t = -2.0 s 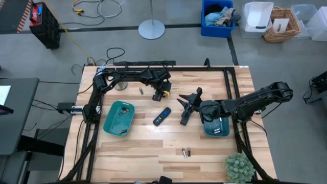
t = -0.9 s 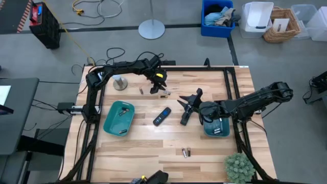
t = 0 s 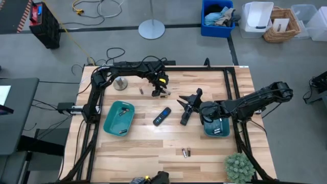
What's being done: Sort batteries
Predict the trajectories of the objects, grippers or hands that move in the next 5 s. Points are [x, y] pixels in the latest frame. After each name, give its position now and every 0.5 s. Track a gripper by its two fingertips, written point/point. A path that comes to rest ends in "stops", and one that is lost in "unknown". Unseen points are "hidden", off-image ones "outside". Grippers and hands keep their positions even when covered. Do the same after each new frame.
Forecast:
robot's right gripper: [177, 100]/[179, 96] [177, 100]/[179, 97] [177, 100]/[179, 97] [177, 100]/[179, 97] [177, 100]/[179, 97] [177, 100]/[179, 97] [177, 100]/[179, 97] [177, 100]/[179, 97] [176, 97]/[179, 92] [172, 96]/[174, 91] [170, 97]/[173, 93]

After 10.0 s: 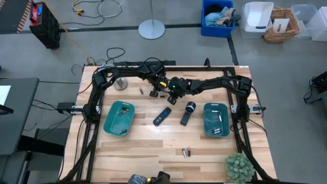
robot's right gripper: [169, 94]/[172, 90] [169, 93]/[171, 89] [167, 93]/[170, 89] [171, 92]/[174, 88] [170, 89]/[172, 86] [167, 91]/[170, 88] [166, 91]/[169, 88] [166, 91]/[169, 88] [166, 89]/[169, 85] [171, 86]/[174, 81] [177, 90]/[180, 84]

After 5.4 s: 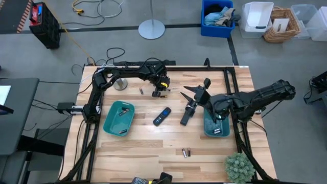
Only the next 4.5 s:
silver and black battery: [167, 90] [177, 97] [188, 104] [201, 111] [205, 114] [208, 117] stops
robot's left gripper: [166, 90]/[166, 91] [175, 90]/[174, 91] [187, 105]/[187, 106] [202, 111]/[201, 113] [212, 113]/[212, 115] [211, 113]/[210, 118] [202, 106]/[202, 107] [162, 98]/[162, 98] [139, 96]/[139, 96] [136, 100]/[136, 100]
robot's right gripper: [181, 93]/[184, 87] [190, 97]/[193, 90] [198, 98]/[200, 91] [200, 96]/[202, 89] [199, 96]/[202, 89] [199, 97]/[202, 89] [198, 99]/[201, 92] [177, 99]/[179, 93] [163, 97]/[164, 92] [160, 101]/[161, 96]

